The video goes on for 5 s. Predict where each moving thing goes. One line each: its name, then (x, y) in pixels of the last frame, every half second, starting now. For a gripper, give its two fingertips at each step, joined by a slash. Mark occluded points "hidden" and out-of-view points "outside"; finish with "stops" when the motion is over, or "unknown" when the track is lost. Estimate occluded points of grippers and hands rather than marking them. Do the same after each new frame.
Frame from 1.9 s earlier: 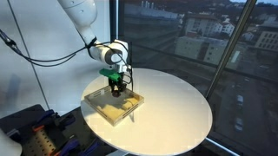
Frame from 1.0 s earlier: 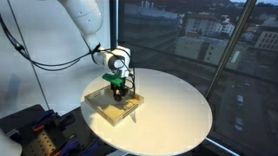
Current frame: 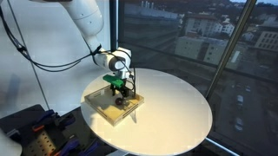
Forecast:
gripper: (123, 101)/(114, 96) (123, 101)/(114, 96) (125, 98)/(116, 93) (127, 94)/(118, 89) (127, 91)/(118, 86) (126, 89)/(117, 84) (125, 85)/(116, 80) (125, 81)/(115, 77) (126, 77)/(116, 73) (125, 75)/(115, 70) (123, 73)/(113, 68)

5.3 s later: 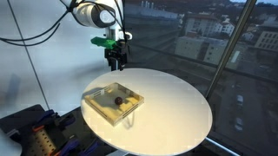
gripper: (121, 71)/(111, 66) (116, 69)/(106, 65) (111, 67)/(102, 63) (108, 64)/(99, 59) (107, 61)/(98, 57) (106, 59)/(97, 55) (102, 58)/(94, 54) (99, 56)/(90, 52) stops

